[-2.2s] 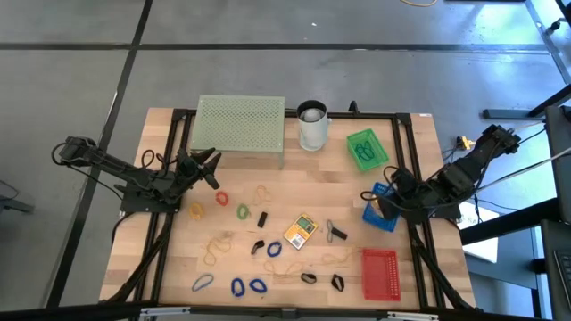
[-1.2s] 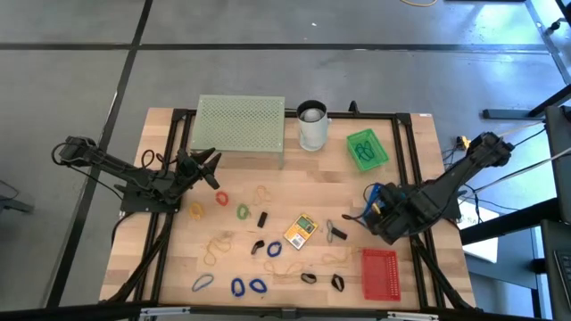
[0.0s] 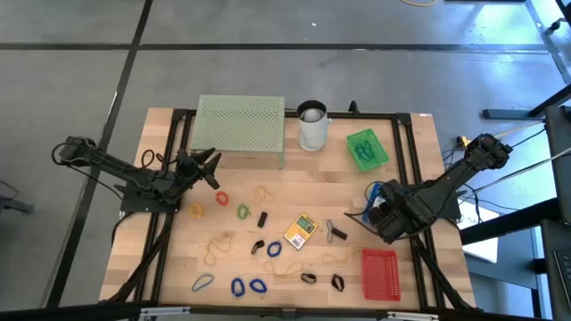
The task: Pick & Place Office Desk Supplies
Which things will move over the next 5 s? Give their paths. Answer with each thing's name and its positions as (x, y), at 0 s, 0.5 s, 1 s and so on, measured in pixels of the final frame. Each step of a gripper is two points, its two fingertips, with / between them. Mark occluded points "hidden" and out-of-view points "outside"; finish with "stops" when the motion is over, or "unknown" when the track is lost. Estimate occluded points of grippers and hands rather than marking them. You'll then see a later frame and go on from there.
robot's right gripper: (386, 206)/(393, 203) (341, 217)/(345, 212) (332, 242)/(336, 233) (335, 237)/(339, 227) (336, 236)/(338, 229) (345, 221)/(345, 220) (335, 177)/(336, 176) (349, 148)/(350, 147) (368, 143)/(369, 143) (370, 154)/(371, 153) (365, 153)/(373, 151)

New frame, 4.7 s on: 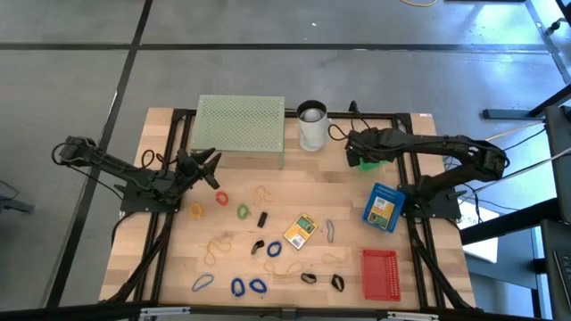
robot's right gripper: (369, 154)/(373, 154) (363, 153)/(375, 151) (331, 169)/(339, 166) (318, 221)/(323, 217) (321, 230)/(325, 225) (326, 231)/(328, 224) (326, 236)/(331, 226) (327, 235)/(331, 224) (327, 234)/(332, 226) (329, 228)/(329, 228) (317, 219)/(317, 219)

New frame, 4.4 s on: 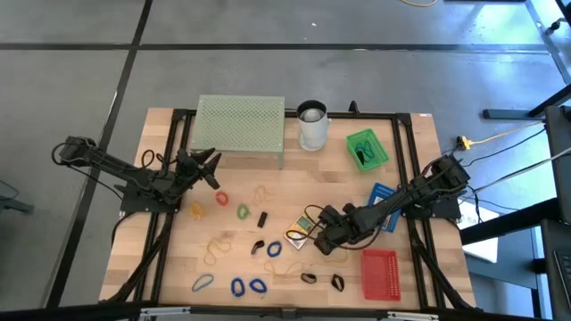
robot's right gripper: (329, 229)/(329, 229) (322, 224)/(322, 224) (308, 185)/(308, 184) (307, 174)/(307, 174) (294, 202)/(294, 202) (343, 179)/(344, 179) (369, 158)/(369, 158) (370, 148)/(371, 147) (365, 147)/(374, 145) (358, 149)/(373, 145) (357, 152)/(371, 145)

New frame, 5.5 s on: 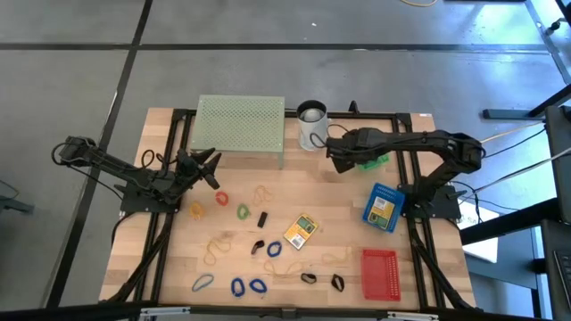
thick black hair tie: (309, 278) (309, 278) (309, 278) (309, 278) hidden hidden hidden (256, 228) (269, 214) (291, 191) (313, 168)
robot's right gripper: (353, 160)/(366, 154) (317, 195)/(326, 188) (301, 260)/(304, 250) (302, 288)/(302, 277) (305, 280)/(305, 269) (308, 279)/(308, 269) (310, 278)/(310, 277) (276, 254)/(276, 254) (267, 194)/(267, 193) (297, 161)/(297, 161) (311, 167)/(311, 167)

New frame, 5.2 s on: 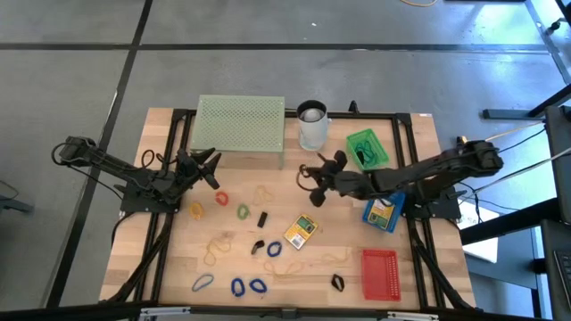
thick black hair tie: (322, 159) (327, 154) (350, 146) hidden hidden (369, 158) hidden hidden (369, 158) stops
robot's right gripper: (307, 170)/(307, 170) (325, 159)/(325, 159) (347, 142)/(347, 142) (368, 152)/(369, 152) (366, 153)/(371, 153) (354, 147)/(364, 146) (319, 173)/(322, 168) (296, 196)/(298, 188) (310, 221)/(311, 210) (331, 257)/(330, 245) (339, 270)/(338, 258)

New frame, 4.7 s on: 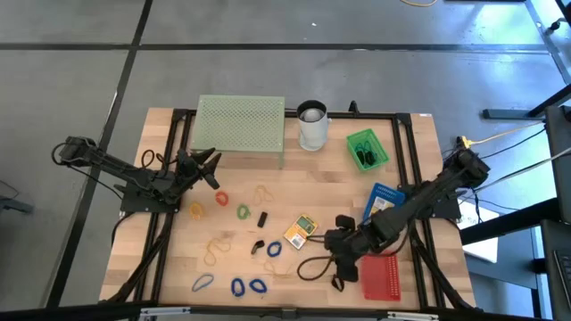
tan rubber band: (337, 258) hidden hidden hidden hidden hidden (310, 232) (301, 218) (299, 216) (327, 192) hidden
robot's right gripper: (332, 261)/(332, 249) (336, 265)/(335, 253) (332, 265)/(332, 253) (332, 262)/(332, 251) (332, 258)/(332, 256) (320, 251)/(320, 251) (308, 222)/(308, 222) (298, 212)/(298, 212) (293, 212)/(293, 211) (337, 176)/(337, 176) (368, 152)/(368, 152)

